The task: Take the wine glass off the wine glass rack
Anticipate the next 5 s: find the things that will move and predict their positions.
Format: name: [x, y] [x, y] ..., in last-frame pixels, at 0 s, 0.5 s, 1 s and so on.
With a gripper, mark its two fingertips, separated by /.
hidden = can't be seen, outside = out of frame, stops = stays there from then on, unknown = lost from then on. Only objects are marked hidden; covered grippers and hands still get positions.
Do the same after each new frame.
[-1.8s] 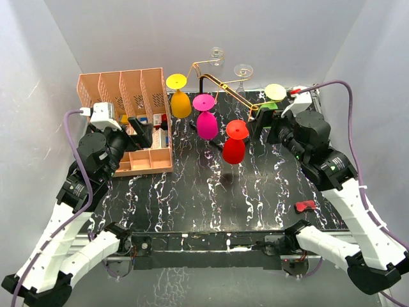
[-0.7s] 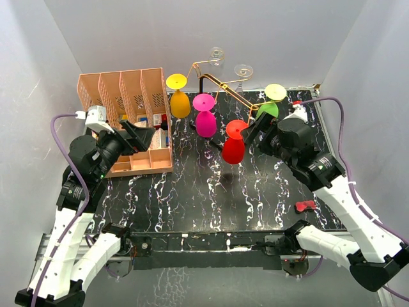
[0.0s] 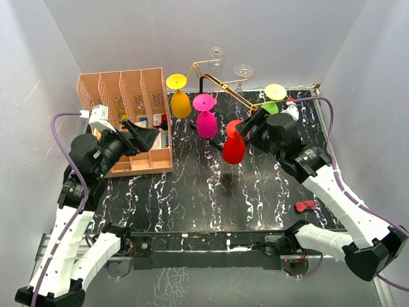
red wine glass: [235, 144] [235, 143] [236, 143] [240, 143] [244, 142] [251, 141] [249, 139] [248, 132] [233, 128] [213, 129] [222, 123]
robot's left gripper: [140, 132]/[158, 129] [141, 132]/[158, 128] [141, 132]/[159, 129] [141, 133]/[159, 129] [141, 133]/[159, 130] [141, 133]/[159, 130] [141, 133]/[159, 130] [141, 134]/[159, 130] [141, 135]/[159, 130] [143, 135]/[160, 130] [169, 128]/[174, 128]
robot's right gripper: [237, 126]/[252, 136] [239, 129]/[249, 137] [240, 130]/[248, 135] [241, 129]/[247, 133] [244, 128]/[248, 131] [245, 126]/[247, 127] [245, 122]/[245, 123] [248, 113]/[249, 114] [237, 108]/[238, 109] [213, 112]/[213, 113] [243, 113]/[242, 113]

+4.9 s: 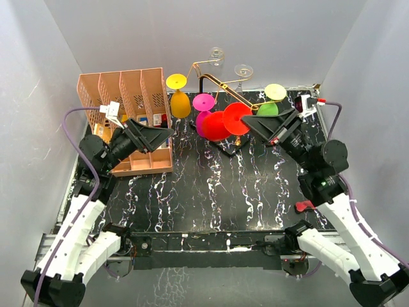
red wine glass: [224, 123] [213, 119] [204, 117] [201, 120] [199, 121] [199, 123] [194, 126] [183, 138] [152, 185] [139, 185] [140, 183]
robot's left gripper: [166, 129]/[173, 129] [178, 127]/[170, 130] [177, 127]/[165, 132] [176, 127]/[168, 128] [178, 129]/[174, 129] [178, 128]/[178, 128] [179, 132]/[178, 132] [171, 137]/[172, 137] [154, 179]/[155, 178] [146, 179]/[147, 179] [138, 173]/[152, 169]
robot's right gripper: [241, 115]/[240, 115] [233, 100]/[231, 101] [238, 102]/[236, 102] [233, 104]/[231, 105] [232, 105]/[230, 106] [229, 108]/[226, 111] [234, 115]/[230, 124] [276, 108]/[291, 114] [274, 111]/[293, 120] [279, 113]/[298, 122] [277, 114]/[297, 123]

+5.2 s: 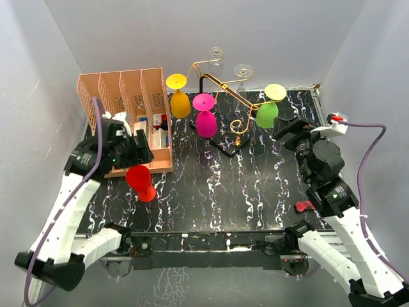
robot's left gripper: [134, 161]/[152, 156] [134, 117]/[155, 113] [133, 101]/[156, 101] [135, 111]/[160, 114] [136, 112]/[161, 115] stops
robot's right gripper: [276, 117]/[297, 126] [270, 114]/[292, 122] [239, 98]/[260, 102] [217, 99]/[229, 102] [212, 95]/[220, 99] [209, 99]/[216, 102] [210, 95]/[218, 99] [210, 91]/[216, 93] [207, 94]/[213, 97] [206, 95]/[211, 97] [204, 97]/[208, 99]

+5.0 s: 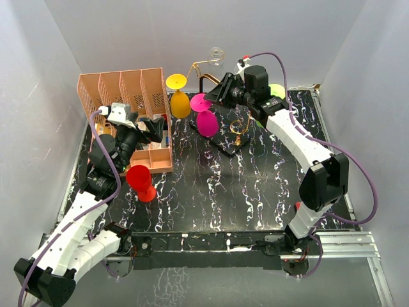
pink wine glass: [205, 117] [207, 117] [206, 118] [208, 116] [213, 111] [204, 109] [194, 108] [191, 109] [194, 104] [194, 111] [195, 113]
robot's left gripper: [139, 112]/[163, 117] [139, 112]/[164, 117] [139, 113]/[164, 117] [140, 113]/[165, 117] [141, 113]/[165, 117] [141, 113]/[166, 118] [140, 115]/[164, 119] [138, 123]/[158, 120] [171, 126]/[178, 119] [180, 124]/[175, 120] [179, 122]/[177, 121]
robot's right gripper: [204, 97]/[208, 99] [206, 99]/[207, 100] [206, 98]/[207, 99] [212, 96]/[212, 97] [217, 90]/[218, 92] [210, 84]/[210, 85] [192, 87]/[193, 88] [201, 88]/[201, 89] [217, 87]/[217, 88] [221, 92]/[220, 93] [227, 94]/[225, 95]

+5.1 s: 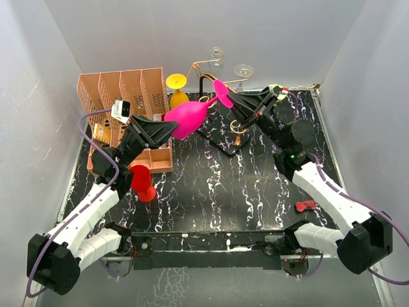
pink wine glass: [196, 113] [195, 129] [179, 159] [173, 174] [168, 179] [164, 181] stops
robot's left gripper: [179, 122]/[178, 122] [181, 131]/[181, 131] [176, 156]/[177, 156] [180, 172]/[180, 172] [174, 177]/[175, 177] [173, 178]/[174, 178] [168, 178]/[179, 179] [162, 149]/[186, 149] [161, 116]/[176, 104] [162, 102]/[169, 87] [166, 93]/[172, 83]
robot's right gripper: [227, 93]/[225, 95] [247, 98]/[247, 108] [281, 92]/[296, 105] [284, 94]/[305, 106] [278, 95]/[302, 103] [277, 95]/[301, 103] [274, 97]/[298, 104] [265, 101]/[289, 106] [263, 101]/[287, 107] [258, 101]/[281, 106] [264, 97]/[288, 103]

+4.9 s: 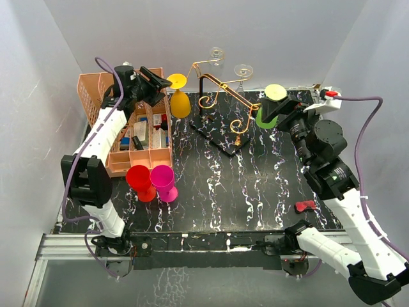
yellow wine glass: [180, 98] [179, 98] [177, 98] [178, 98] [177, 98] [177, 96] [177, 91] [179, 89] [178, 80] [173, 82] [167, 92]
robot's left gripper: [165, 94]/[170, 83] [170, 87]/[174, 81] [172, 84]/[173, 82] [170, 87]/[172, 82] [170, 84]/[171, 83] [170, 83]/[171, 81] [172, 75]/[172, 74] [178, 70]/[178, 69] [177, 61]/[177, 60] [163, 65]/[163, 64] [155, 73]/[155, 72]
robot's right gripper: [264, 98]/[287, 103] [266, 96]/[290, 102] [268, 96]/[292, 102] [269, 96]/[293, 102] [269, 96]/[293, 102] [269, 96]/[293, 102] [269, 96]/[293, 102] [272, 96]/[296, 102] [273, 96]/[297, 102] [274, 96]/[298, 103] [271, 97]/[295, 103]

